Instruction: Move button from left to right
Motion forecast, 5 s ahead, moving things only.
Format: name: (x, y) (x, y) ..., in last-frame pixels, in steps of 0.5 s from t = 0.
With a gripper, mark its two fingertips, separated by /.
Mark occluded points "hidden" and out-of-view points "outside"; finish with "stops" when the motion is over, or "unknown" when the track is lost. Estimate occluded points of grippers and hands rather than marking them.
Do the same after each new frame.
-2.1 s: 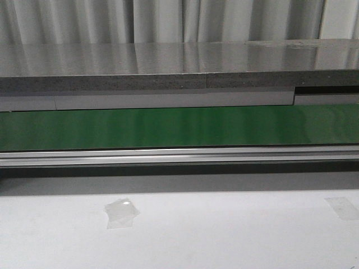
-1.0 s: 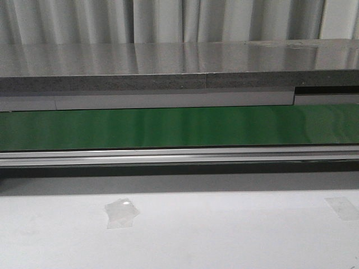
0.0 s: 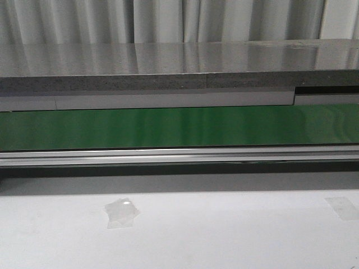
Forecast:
yellow and black push button: hidden hidden hidden hidden (2, 114) (13, 119) (38, 120) (65, 120) (91, 119) (118, 119) (145, 118)

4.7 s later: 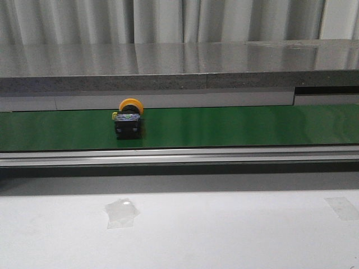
yellow and black push button: (128, 119) (156, 118) (183, 117) (209, 117) (236, 116) (264, 115) (290, 115) (317, 115) (325, 115) (328, 88) hidden
robot's right gripper: outside outside outside outside outside outside (335, 83)/outside (325, 103)/outside (322, 128)/(348, 126) (325, 100)/(347, 99) outside

